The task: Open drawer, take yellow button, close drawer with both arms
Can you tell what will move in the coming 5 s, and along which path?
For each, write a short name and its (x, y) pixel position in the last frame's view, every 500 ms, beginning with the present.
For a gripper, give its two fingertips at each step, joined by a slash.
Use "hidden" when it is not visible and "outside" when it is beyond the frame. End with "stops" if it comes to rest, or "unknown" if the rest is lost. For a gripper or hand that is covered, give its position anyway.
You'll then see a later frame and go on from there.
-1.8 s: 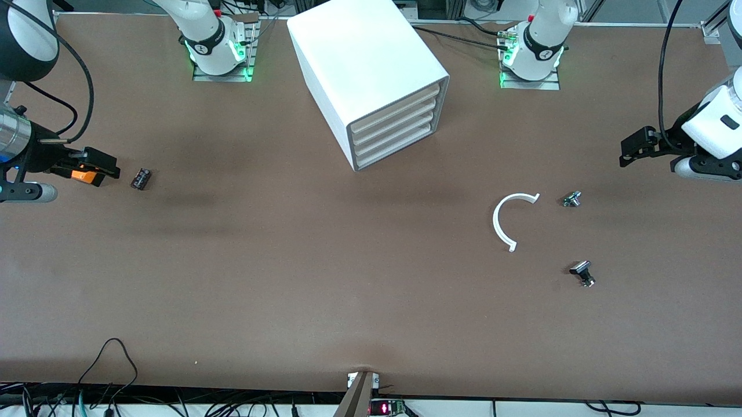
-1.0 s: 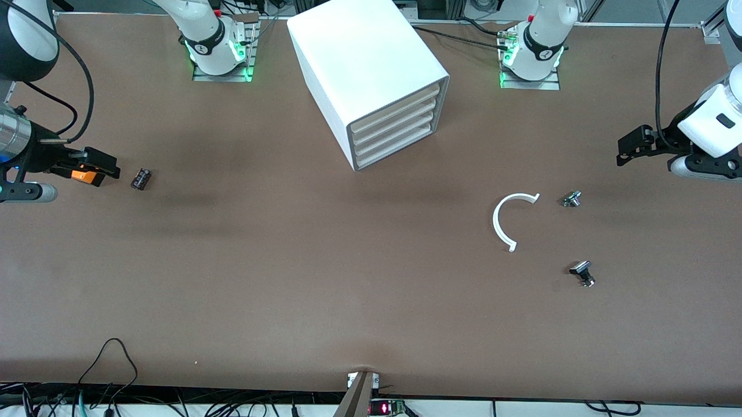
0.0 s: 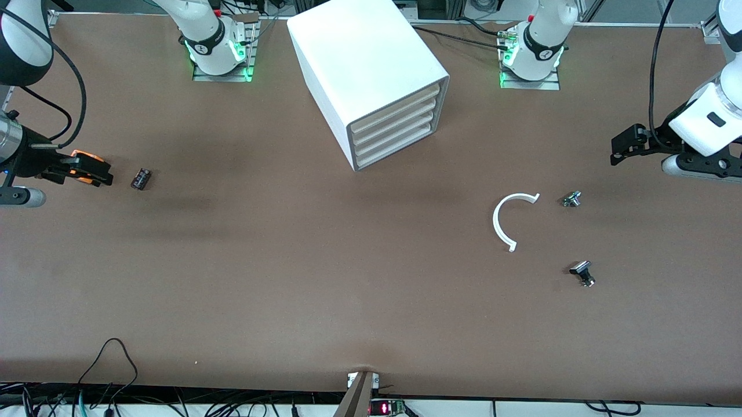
white top drawer: (371, 59) (371, 59) (371, 59) (371, 59) (371, 59) (371, 59) (371, 59) (384, 82) (406, 121) (417, 140) (419, 142)
yellow button with black body: hidden hidden hidden hidden hidden hidden hidden (387, 109) (402, 132) (412, 150) (414, 153)
robot's left gripper: (613, 161)/(660, 167) (604, 163)/(649, 169) (548, 160)/(583, 168) (467, 145)/(488, 152) (422, 121)/(438, 130) (407, 98)/(421, 107) (403, 93)/(411, 99) (415, 107)/(417, 109) (443, 150)/(445, 152) (454, 174)/(460, 178) (476, 186)/(493, 198)
robot's right gripper: (65, 180)/(109, 181) (53, 178)/(98, 180) (55, 174)/(99, 176) (58, 173)/(101, 176) (59, 175)/(102, 178) (62, 176)/(104, 179) (73, 179)/(115, 181) (77, 180)/(119, 182) (93, 187)/(135, 185) (150, 191)/(190, 179) (239, 181)/(274, 158)

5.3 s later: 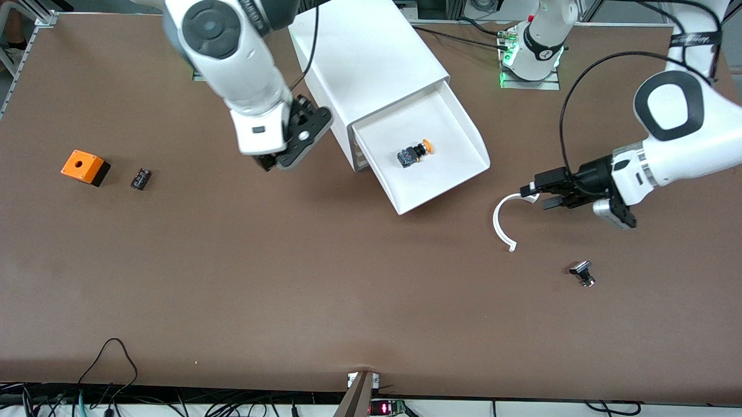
yellow button with black body: (414, 153) (414, 153) (414, 153) (414, 153) (414, 153) (409, 155) (396, 159) (382, 164) (353, 182) (300, 221) (252, 254)
robot's left gripper: (521, 194)/(541, 206) (591, 163)/(630, 179) (615, 149)/(665, 154) (624, 151)/(674, 155) (624, 151)/(673, 155) (623, 151)/(673, 155) (623, 151)/(673, 155) (624, 151)/(673, 155) (619, 151)/(668, 156) (603, 164)/(648, 170) (580, 167)/(620, 171)
robot's right gripper: (281, 164)/(309, 133) (343, 164)/(347, 126) (391, 156)/(381, 123) (404, 168)/(393, 137) (408, 167)/(396, 136) (411, 164)/(400, 136) (411, 160)/(405, 145) (401, 161)/(397, 147) (319, 211)/(322, 194) (252, 250)/(260, 233) (239, 256)/(249, 242)

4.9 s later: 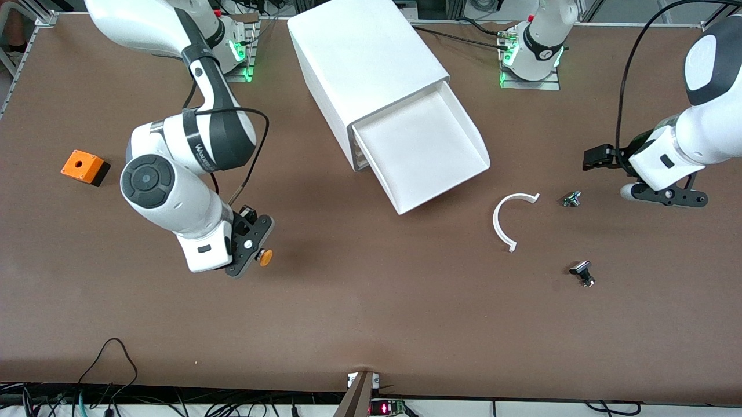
white top drawer: (419, 142) (419, 142) (419, 142) (419, 142) (409, 127) (391, 94) (372, 61) stops
yellow button with black body: (255, 254) (233, 254) (209, 242) (186, 219) (177, 210) (174, 209) (172, 207) (172, 207) hidden hidden hidden
robot's left gripper: (586, 166)/(626, 172) (528, 187)/(566, 185) (479, 213)/(512, 204) (453, 211)/(483, 201) (435, 191)/(465, 182) (407, 145)/(438, 140) (405, 115)/(436, 112) (406, 116)/(438, 113) (444, 169)/(473, 159) (510, 175)/(545, 165) (600, 152)/(641, 144)
robot's right gripper: (242, 256)/(252, 242) (219, 255)/(231, 244) (203, 240)/(215, 230) (174, 211)/(185, 203) (170, 206)/(181, 198) (158, 210)/(174, 198) (148, 231)/(174, 211) (161, 236)/(188, 216) (186, 227)/(216, 210) (190, 183)/(229, 170) (63, 167)/(113, 166)

